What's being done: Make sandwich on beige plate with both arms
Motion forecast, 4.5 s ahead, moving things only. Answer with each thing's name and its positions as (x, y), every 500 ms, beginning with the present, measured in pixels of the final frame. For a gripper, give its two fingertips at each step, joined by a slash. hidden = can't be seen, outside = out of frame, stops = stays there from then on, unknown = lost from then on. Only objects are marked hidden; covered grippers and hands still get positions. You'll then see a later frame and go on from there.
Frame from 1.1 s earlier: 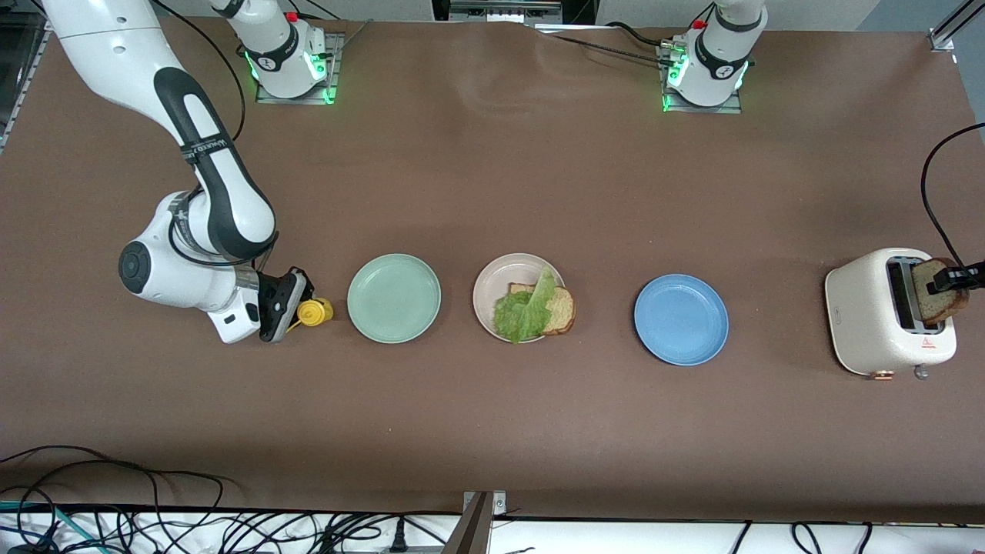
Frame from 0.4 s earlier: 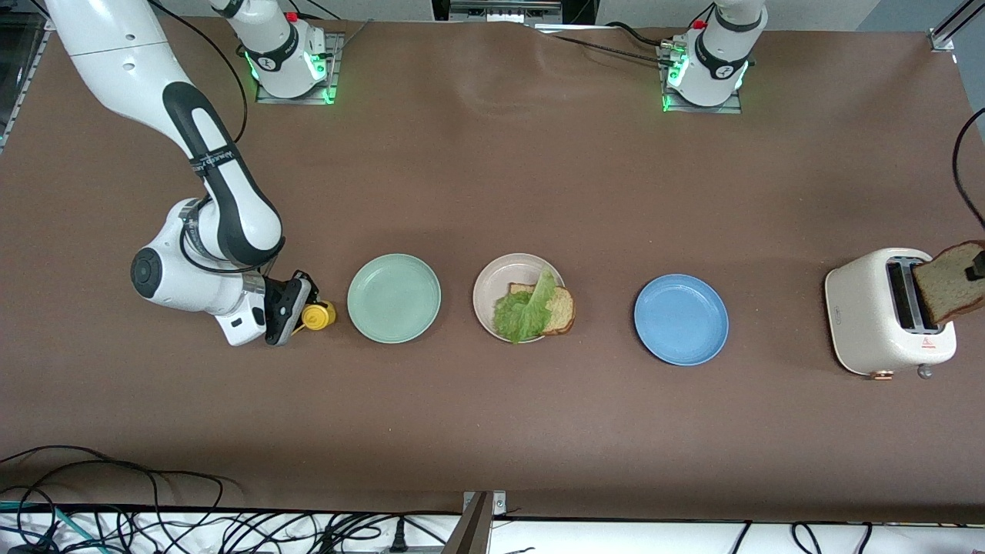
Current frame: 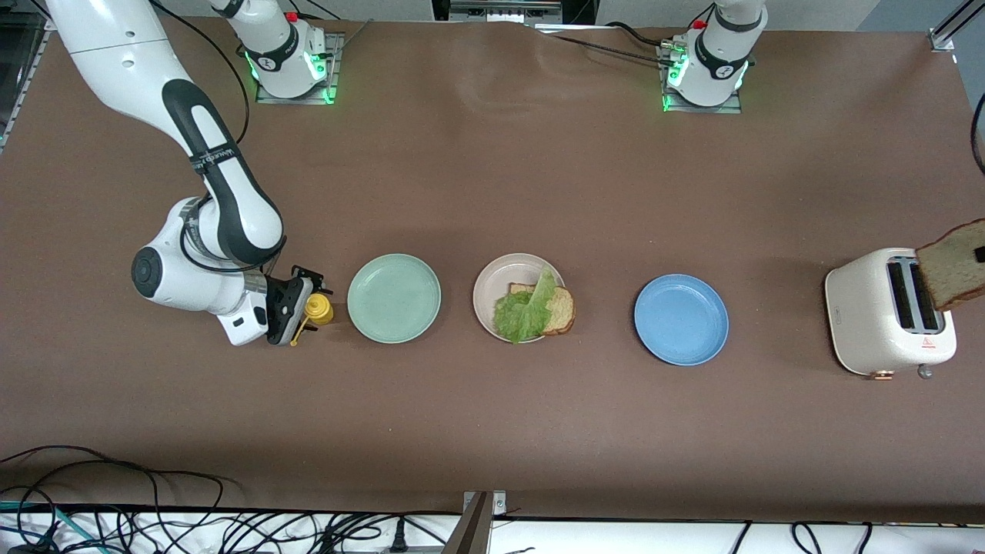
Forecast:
slice of bread: (956, 265) (777, 282) (663, 289) (583, 291) (519, 295) stops
robot's left gripper: (977, 256)/(982, 256) (785, 276)/(788, 277) (644, 286)/(647, 286) (544, 273)/(547, 274) (525, 290)/(528, 291) (523, 294)/(541, 300) (566, 306)/(597, 316) (647, 318)/(687, 325) (725, 301)/(773, 302) (804, 243)/(864, 247)
robot's right gripper: (313, 327)/(326, 294) (290, 318)/(306, 278) (258, 305)/(276, 266) (212, 283)/(246, 252) (185, 252)/(234, 240) (169, 236)/(222, 232) (156, 215)/(210, 219) (132, 207)/(189, 211) (112, 209)/(170, 216) (107, 211)/(166, 217)

